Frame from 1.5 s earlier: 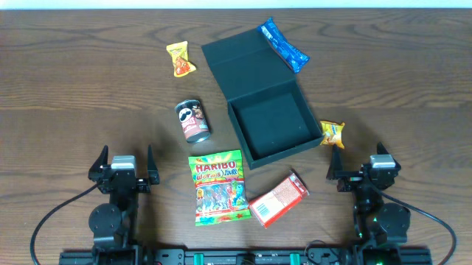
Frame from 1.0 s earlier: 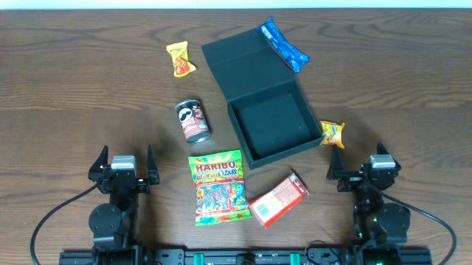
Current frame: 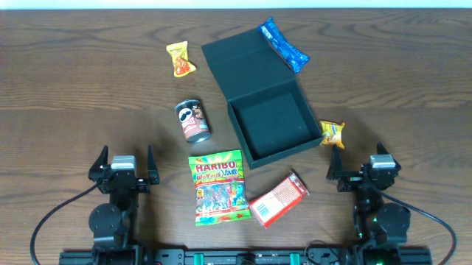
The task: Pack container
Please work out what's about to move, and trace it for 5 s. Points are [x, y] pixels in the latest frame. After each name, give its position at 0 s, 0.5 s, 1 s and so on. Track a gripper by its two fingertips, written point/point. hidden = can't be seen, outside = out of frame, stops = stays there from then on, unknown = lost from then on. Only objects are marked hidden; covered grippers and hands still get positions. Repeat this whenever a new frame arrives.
robot's left gripper: [108, 148]/[148, 147] [114, 146]/[152, 145] [91, 115]/[137, 114] [146, 93]/[185, 92] [168, 115]/[203, 111] [213, 147]/[244, 171] [223, 191]/[245, 224] [261, 193]/[275, 228] [271, 189]/[289, 221] [263, 173]/[285, 200] [268, 181]/[290, 208]

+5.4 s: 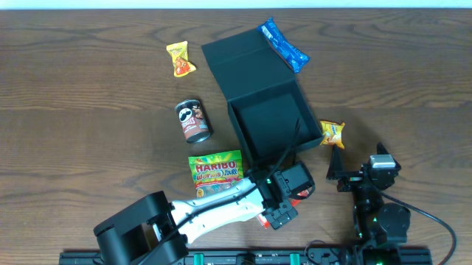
red snack carton: [278, 199] [278, 199] [280, 199] [280, 193] [280, 187] [278, 173] [272, 137] [263, 123] [257, 119] [255, 125] [255, 128]
robot's left gripper: [263, 184]/[282, 213] [266, 184]/[285, 212] [268, 184]/[285, 211] [270, 190]/[282, 207] [273, 188]/[285, 204] [263, 166]/[283, 178] [262, 133]/[284, 131] [247, 114]/[265, 105] [249, 120]/[266, 111] [246, 131]/[264, 123] [247, 135]/[269, 126]

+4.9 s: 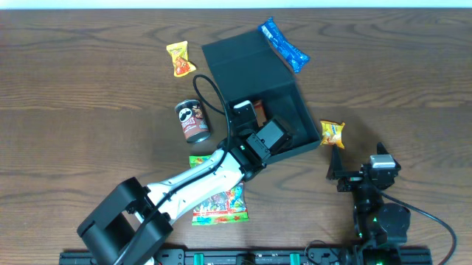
red snack carton: [255, 127] [256, 130] [256, 129] [254, 129] [246, 131] [231, 134] [222, 135] stops
dark green box with lid: [261, 99] [261, 99] [261, 99] [261, 99] [256, 101] [245, 104] [240, 105] stops
green Haribo bag: [218, 188] [218, 188] [218, 188] [218, 188] [216, 191] [203, 197] [196, 199] stops
robot's left gripper: [245, 136]/[267, 127] [270, 108]/[270, 108] [271, 105]/[271, 104] [271, 119]/[271, 119] [257, 122]/[258, 122] [242, 134]/[243, 134] [236, 125]/[237, 126] [240, 108]/[241, 108] [174, 105]/[175, 105] [119, 113]/[148, 112] [122, 127]/[162, 127]
robot's right gripper: [336, 145]/[377, 144] [336, 145]/[377, 144] [336, 145]/[377, 144] [336, 145]/[377, 144] [336, 145]/[377, 144] [336, 145]/[377, 144] [336, 145]/[377, 144] [336, 145]/[377, 144] [336, 145]/[377, 144] [336, 145]/[377, 144] [337, 154]/[377, 154]

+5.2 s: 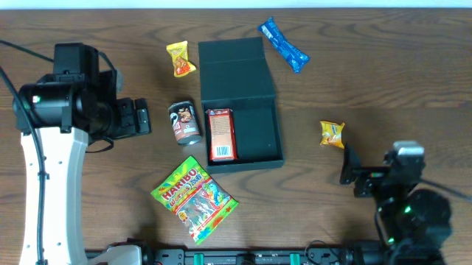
blue cookie packet: [283, 45] [283, 45] [283, 45] [283, 45] [283, 45] [283, 45] [283, 45] [283, 45] [287, 43] [290, 41] [294, 39]
robot's left gripper: [106, 130]/[147, 123] [88, 132]/[132, 123] stops
robot's right gripper: [348, 144]/[392, 144] [321, 110]/[358, 106] [293, 82]/[330, 65] [290, 57]/[316, 33] [284, 51]/[307, 30] [277, 57]/[298, 38] [276, 60]/[295, 44] [281, 59]/[297, 47] [285, 55]/[293, 51] [285, 55]/[293, 51] [291, 47]/[300, 45]

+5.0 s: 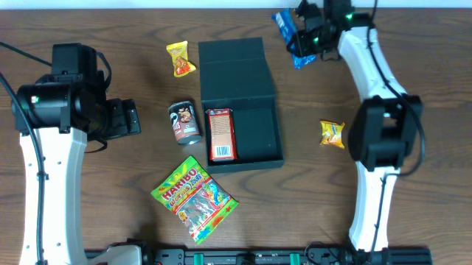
blue cookie packet: [294, 39] [297, 45] [318, 48] [342, 55] [324, 105] [274, 105] [270, 118] [267, 131] [267, 135] [270, 146] [269, 146]
robot's right gripper: [291, 47]/[300, 45] [294, 53]/[304, 51] [309, 53]/[319, 49] [340, 73]/[354, 67] [312, 117]/[325, 116] [265, 116]/[276, 115] [253, 131]/[264, 131] [258, 142]/[269, 142] [261, 137]/[272, 137] [269, 133]/[277, 133] [273, 159]/[279, 159]

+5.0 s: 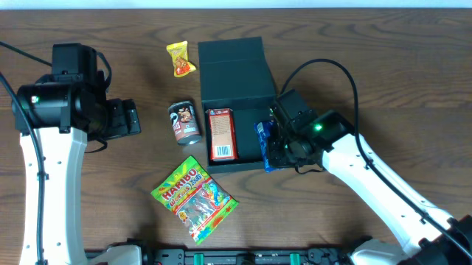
blue cookie packet: [269, 146] [269, 146] [270, 146] hidden hidden hidden [268, 125] hidden [269, 125] [269, 125] [274, 124]
robot's right gripper: [273, 159]/[279, 159] [266, 161]/[285, 160] [265, 159]/[286, 156] [264, 153]/[278, 151] [256, 141]/[269, 138] [259, 138]/[273, 135] [262, 145]/[275, 142] [258, 141]/[279, 136] [253, 131]/[255, 131] [255, 141]/[255, 141] [266, 140]/[266, 139]

